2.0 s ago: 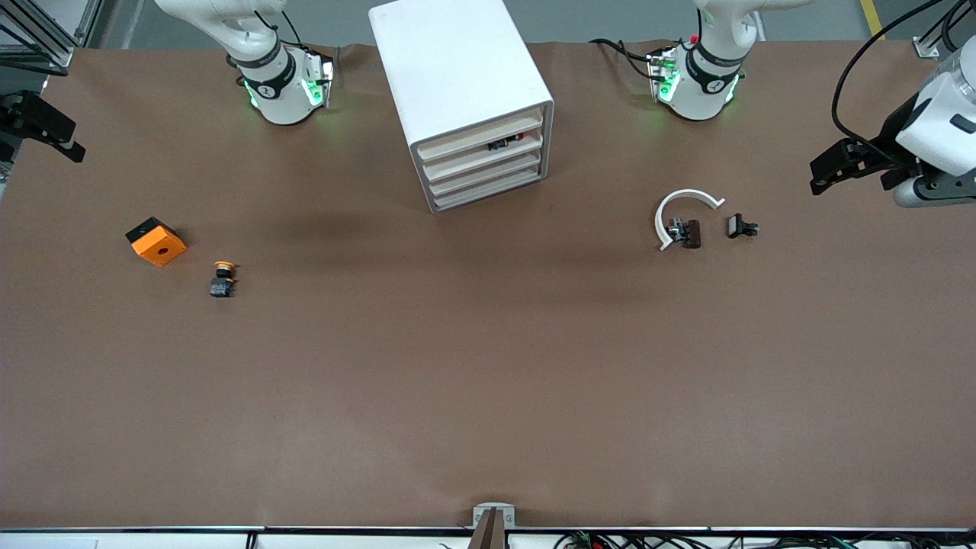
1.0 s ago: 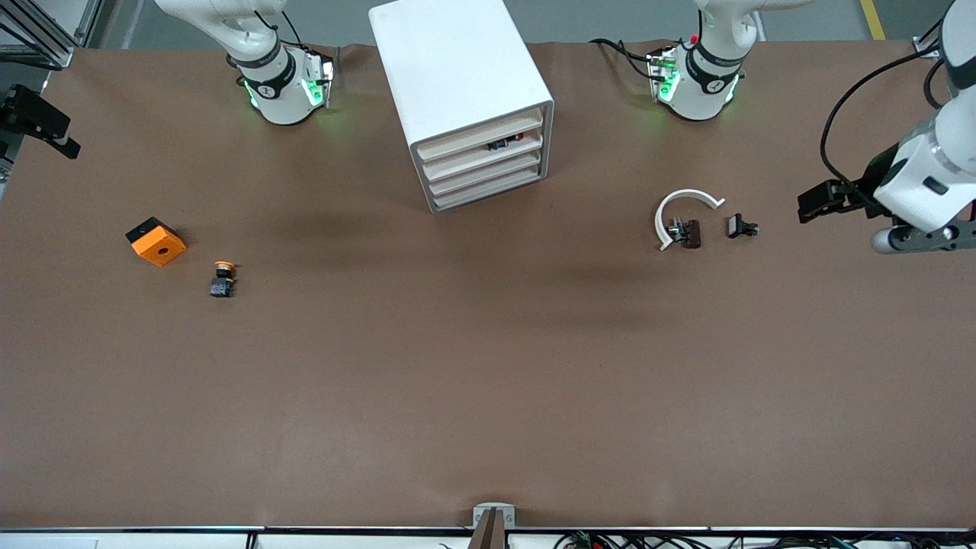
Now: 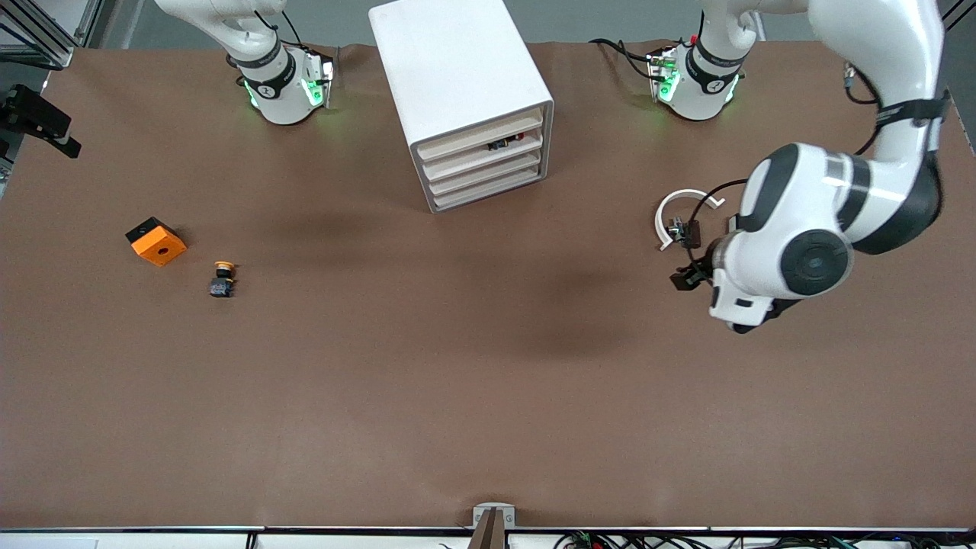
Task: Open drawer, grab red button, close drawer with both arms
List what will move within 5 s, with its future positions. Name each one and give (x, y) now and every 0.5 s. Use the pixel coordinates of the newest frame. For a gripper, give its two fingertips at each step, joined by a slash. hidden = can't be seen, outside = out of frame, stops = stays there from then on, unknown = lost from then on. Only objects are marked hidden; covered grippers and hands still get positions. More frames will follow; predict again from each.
red push button: (505, 142) (505, 142) (505, 142) (505, 142) (505, 142) (505, 142) (505, 142) (505, 142) (505, 142) (510, 155) (517, 172)
white drawer: (468, 116) (468, 116) (468, 116) (468, 116) (468, 116) (468, 116) (468, 116) (468, 116) (468, 116) (473, 129) (480, 148)
robot's left gripper: (679, 272)/(721, 245) (612, 276)/(638, 241) (561, 276)/(570, 236) (513, 260)/(511, 220) (480, 243)/(472, 205) (479, 220)/(473, 183) (478, 203)/(473, 168) (473, 184)/(470, 157) (470, 168)/(468, 154) (471, 170)/(470, 165) (483, 195)/(482, 191)

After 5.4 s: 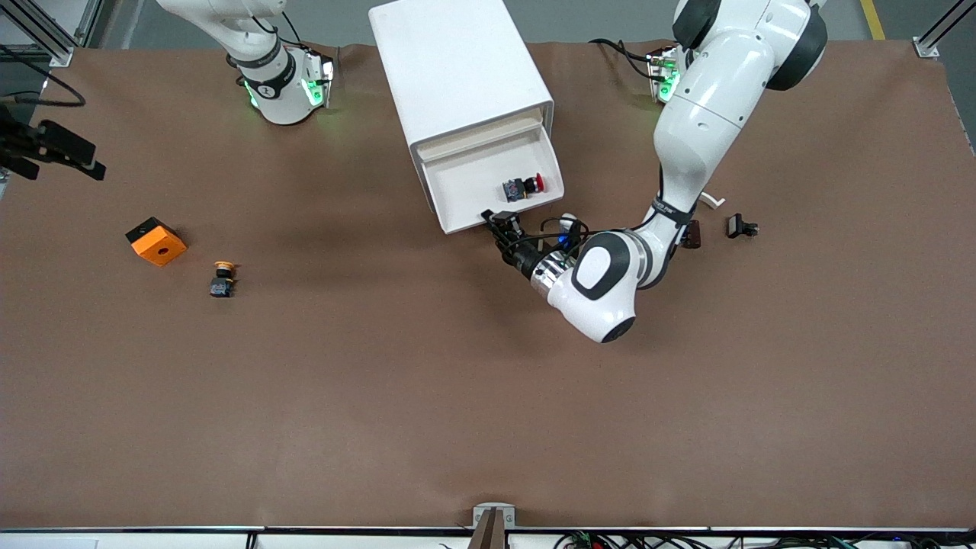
robot's left gripper: (484, 218)/(483, 212) (490, 252)/(490, 220) (540, 298)/(547, 253) (597, 307)/(612, 262) (665, 306)/(700, 268) (731, 296)/(779, 267) (795, 279)/(853, 262) (823, 254)/(886, 241) (818, 219)/(883, 210) (824, 201)/(891, 193) (829, 187)/(896, 179)
robot's right gripper: (38, 173)/(100, 173) (59, 199)/(117, 200) (67, 215)/(124, 217) (104, 209)/(158, 224) (234, 181)/(279, 211) (354, 159)/(385, 200) (450, 181)/(470, 224) (480, 173)/(500, 214) (501, 168)/(521, 206) stops

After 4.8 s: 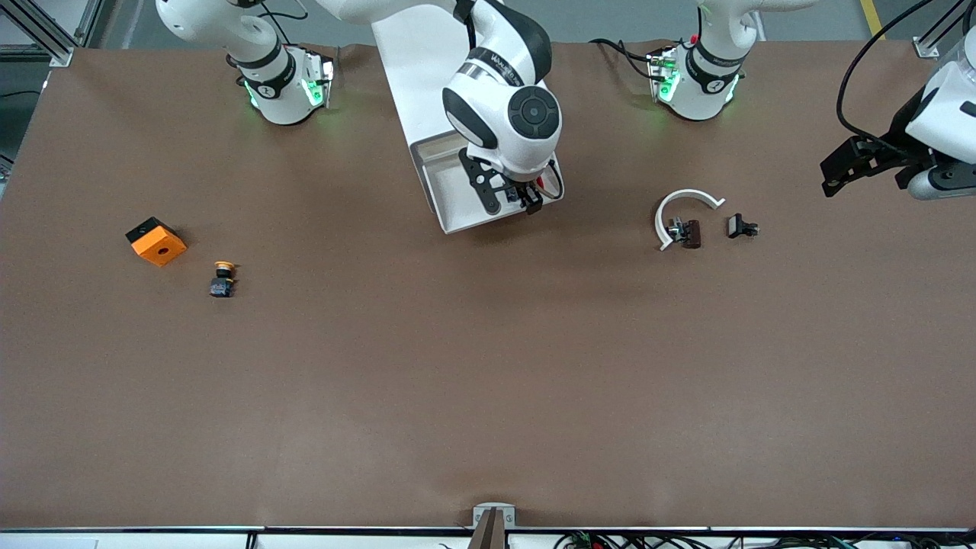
red push button: (523, 188) (524, 188) (525, 188) (535, 188) (485, 209) (436, 230) (386, 252) (336, 266) (296, 278) (278, 282) (270, 279)
robot's left gripper: (828, 192)/(895, 184) (828, 185)/(895, 177) (828, 186)/(895, 177) (827, 187)/(894, 179) (822, 197)/(887, 189) (793, 219)/(857, 215) (728, 251)/(786, 254) (646, 282)/(696, 290) (587, 270)/(633, 274) (538, 247)/(582, 244) (522, 237)/(563, 233)
robot's right gripper: (504, 166)/(524, 203) (509, 179)/(518, 195) (512, 181)/(521, 197) (521, 187)/(531, 203) (491, 211)/(504, 227) (436, 234)/(454, 247) (370, 262)/(392, 270) (320, 282)/(342, 285) (283, 294)/(304, 294) (259, 303)/(278, 300) (259, 290)/(278, 288)

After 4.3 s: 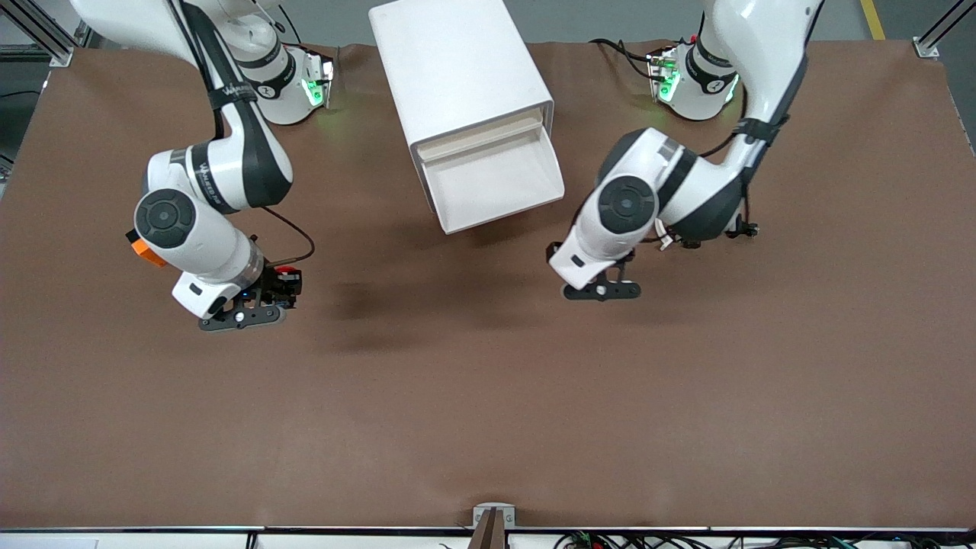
red push button: (281, 284) (273, 280) (266, 277) stops
white drawer: (486, 165) (483, 158) (481, 150) (476, 137) (468, 116) stops
robot's left gripper: (560, 260)/(605, 259) (528, 241)/(570, 238) (503, 220)/(544, 215) (482, 194)/(522, 185) (472, 174)/(510, 162) (472, 179)/(508, 161) (521, 253)/(558, 229) (587, 300)/(627, 275) (676, 316)/(724, 298) (772, 292)/(831, 282) (828, 232)/(893, 231)
robot's right gripper: (269, 300)/(290, 297) (261, 295)/(279, 293) (249, 285)/(267, 284) (246, 281)/(264, 281) (250, 282)/(268, 283) (245, 283)/(263, 283) (245, 283)/(264, 284) (241, 283)/(267, 284) (225, 285)/(268, 288) (213, 271)/(258, 273) (163, 235)/(217, 236)

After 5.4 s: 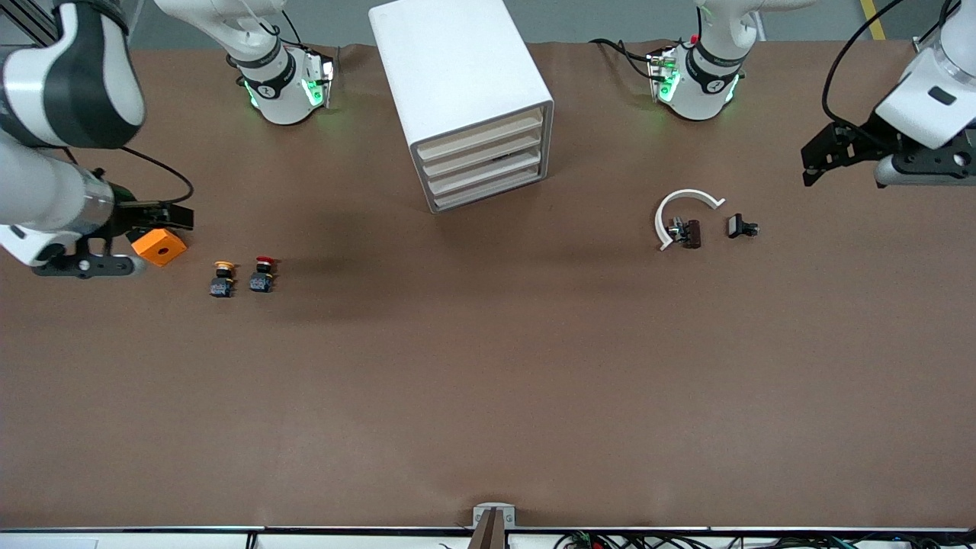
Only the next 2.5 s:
robot's left gripper: (808, 183)/(875, 184) (808, 160)/(874, 162) (803, 161)/(868, 162) (800, 165)/(864, 166) (820, 189)/(885, 190) (819, 193)/(885, 194)
robot's right gripper: (133, 224)/(189, 224) (90, 223)/(149, 224) (56, 215)/(121, 216) (49, 198)/(112, 200) (18, 173)/(82, 177) (33, 164)/(98, 165)

